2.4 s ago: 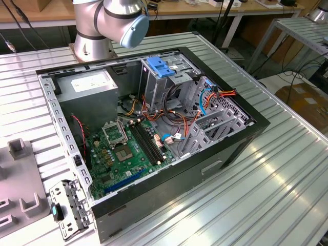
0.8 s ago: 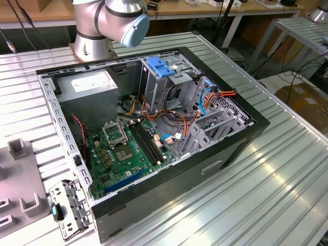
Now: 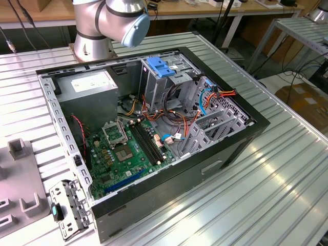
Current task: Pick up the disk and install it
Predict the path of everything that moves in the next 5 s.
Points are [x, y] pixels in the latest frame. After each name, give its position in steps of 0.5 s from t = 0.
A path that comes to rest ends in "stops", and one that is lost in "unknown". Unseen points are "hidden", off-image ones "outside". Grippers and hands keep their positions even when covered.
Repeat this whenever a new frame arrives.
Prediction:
hard disk in blue caddy: hidden hidden hidden [3, 73] [4, 71] [5, 68] [7, 62] [10, 54] [14, 49] [19, 46] [24, 45]

